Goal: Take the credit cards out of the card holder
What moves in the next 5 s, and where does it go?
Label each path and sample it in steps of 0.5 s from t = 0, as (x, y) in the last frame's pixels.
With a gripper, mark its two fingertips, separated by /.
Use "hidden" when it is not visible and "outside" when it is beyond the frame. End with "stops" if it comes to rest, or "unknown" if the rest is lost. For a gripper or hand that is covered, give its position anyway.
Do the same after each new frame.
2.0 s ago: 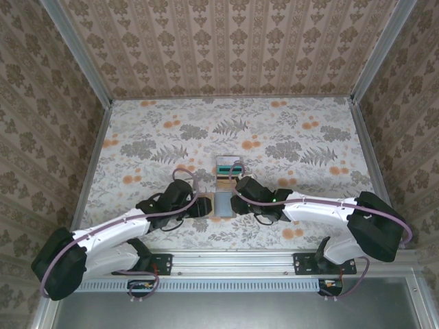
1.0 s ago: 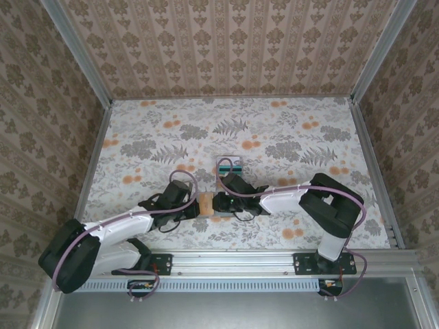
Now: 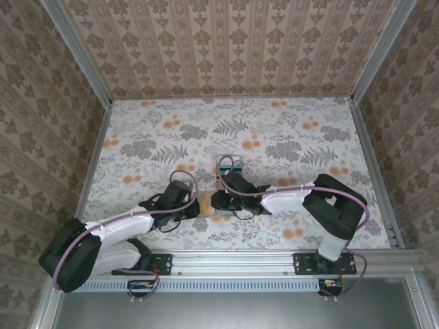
gold credit card: (206, 204) (207, 204) (207, 204) (211, 204) (221, 204) (223, 194) (224, 182) (226, 178) (228, 180) stops
robot's left gripper: (198, 209)/(198, 209) (198, 209)/(198, 209) (198, 209)/(198, 209) (198, 209)/(198, 209) (197, 209)/(197, 209) (194, 211)/(194, 211) (184, 206)/(204, 203) (178, 203)/(199, 200) stops
robot's right gripper: (212, 202)/(216, 203) (211, 202)/(215, 203) (213, 204)/(216, 205) (216, 204)/(216, 204) (225, 203)/(226, 203) (237, 198)/(238, 198) (237, 181)/(237, 180) (233, 177)/(233, 177) (232, 177)/(232, 176) (231, 179)/(231, 176) (233, 172)/(235, 167)

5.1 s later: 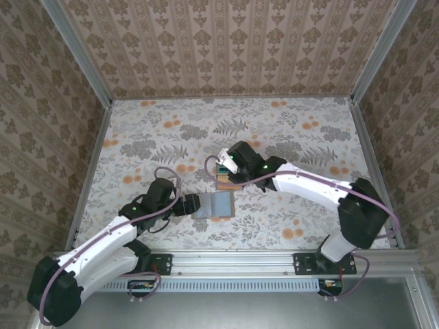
robot's left gripper: (179, 204)/(197, 201) (194, 205)/(201, 204) (194, 208)/(201, 207) (197, 207)/(203, 206) (198, 206)/(211, 205) (196, 205)/(216, 203) (195, 204)/(215, 203) (196, 201)/(201, 200) (196, 205)/(196, 205) stops
robot's right gripper: (233, 172)/(236, 167) (234, 197)/(239, 195) (231, 206)/(236, 205) (231, 207)/(236, 206) (230, 207)/(235, 206) (230, 207)/(235, 206) (231, 205)/(237, 203) (227, 204)/(231, 203) (213, 202)/(216, 202) (208, 204)/(211, 204) (208, 204)/(211, 205)

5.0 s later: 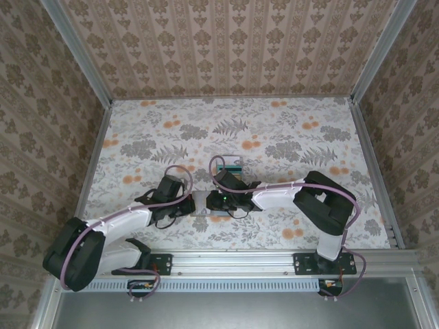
white patterned credit card: (202, 202) (202, 202) (202, 202) (202, 203) (202, 203) (202, 202) (203, 202) (209, 202) (216, 202) (226, 194) (224, 169)
robot's left gripper: (193, 206)/(193, 206) (193, 206)/(193, 206) (193, 206)/(193, 206) (193, 206)/(193, 206) (191, 205)/(193, 205) (193, 205)/(194, 205) (194, 205)/(195, 205) (193, 204)/(194, 204) (193, 204)/(193, 204) (190, 203)/(193, 202) (181, 201)/(197, 197)
robot's right gripper: (208, 204)/(211, 205) (210, 205)/(210, 205) (218, 205)/(218, 205) (218, 204)/(220, 204) (209, 202)/(212, 202) (209, 204)/(213, 205) (210, 204)/(211, 204) (212, 204)/(213, 204) (223, 204)/(223, 204) (232, 198)/(232, 198) (235, 175)/(235, 175)

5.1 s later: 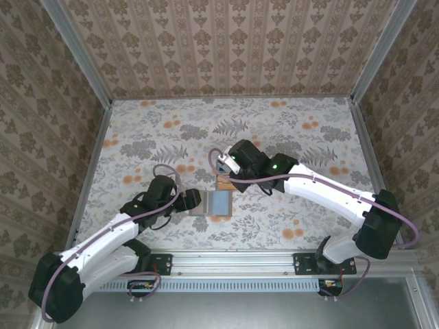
robot's left gripper: (179, 201)/(197, 196) (175, 202)/(196, 197) (175, 204)/(195, 199) (175, 203)/(195, 199) (174, 203)/(195, 198) (184, 204)/(195, 202) (190, 206)/(198, 205) (191, 207)/(199, 205) (194, 207)/(203, 206) (193, 204)/(204, 203) (191, 204)/(202, 203)
robot's right gripper: (234, 173)/(235, 173) (232, 166)/(232, 166) (231, 161)/(231, 160) (231, 161)/(231, 157) (232, 153)/(234, 148) (234, 178)/(238, 174) (229, 206)/(234, 204) stops

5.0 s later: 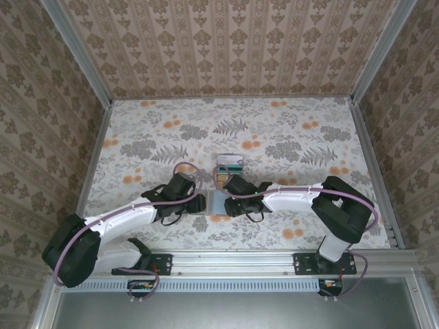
robot's left gripper: (191, 204)/(202, 203) (194, 205)/(204, 204) (200, 204)/(214, 203) (200, 203)/(219, 202) (199, 200)/(211, 199) (194, 202)/(197, 201) stops
robot's right gripper: (229, 209)/(234, 207) (229, 209)/(234, 207) (229, 209)/(234, 207) (229, 209)/(234, 207) (229, 203)/(235, 202) (213, 195)/(216, 194) (209, 202)/(212, 202) stops

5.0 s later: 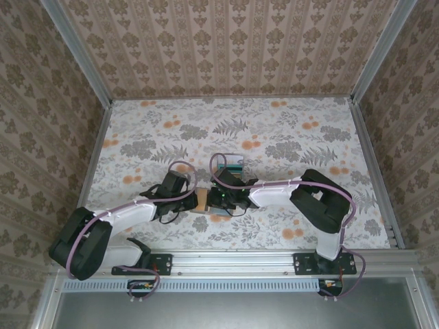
gold card with black stripe: (202, 199) (202, 199) (202, 200) (202, 200) (202, 200) (202, 200) (206, 201) (208, 200) (209, 200) (213, 200) (226, 193)
robot's right gripper: (209, 202)/(212, 202) (211, 202)/(211, 202) (215, 202)/(216, 203) (210, 199)/(212, 199) (209, 200)/(212, 200) (208, 200)/(210, 201) (213, 200)/(213, 201) (214, 200)/(218, 201) (212, 200)/(212, 200) (220, 199)/(220, 199) (231, 195)/(232, 195)

